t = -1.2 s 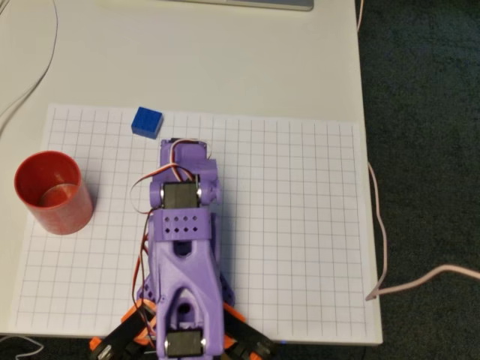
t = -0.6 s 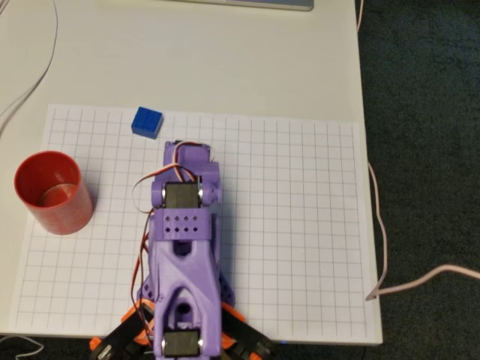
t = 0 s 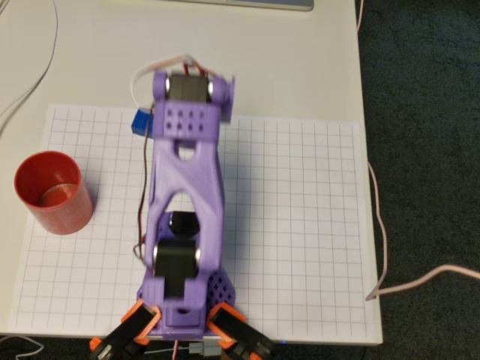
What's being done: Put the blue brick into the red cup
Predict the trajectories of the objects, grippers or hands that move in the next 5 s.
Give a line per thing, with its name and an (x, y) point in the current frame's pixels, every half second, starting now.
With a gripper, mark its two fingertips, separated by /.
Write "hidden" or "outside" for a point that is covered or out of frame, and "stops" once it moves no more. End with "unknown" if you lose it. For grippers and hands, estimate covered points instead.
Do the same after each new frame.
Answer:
gripper: (196, 131)/(196, 131) (130, 133)/(130, 133) (152, 121)/(152, 121) (121, 121)/(121, 121) (127, 127)/(141, 82) (140, 145)/(160, 97) (148, 133)/(154, 117) (130, 52)/(130, 31) (2, 185)/outside (39, 199)/(21, 183) (49, 187)/(29, 171)

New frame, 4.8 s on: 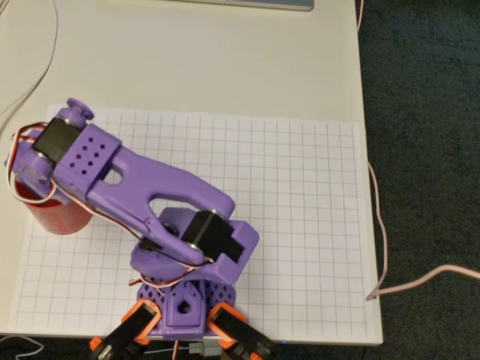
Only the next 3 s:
blue brick: hidden (49, 195) (55, 198) (60, 200) (66, 202) stops
gripper: (48, 189)/(30, 175) (52, 187)/(14, 152) (53, 189)/outside (58, 124)/(58, 124) (194, 46)/(194, 46) (193, 103)/(193, 103) (188, 162)/(188, 162)

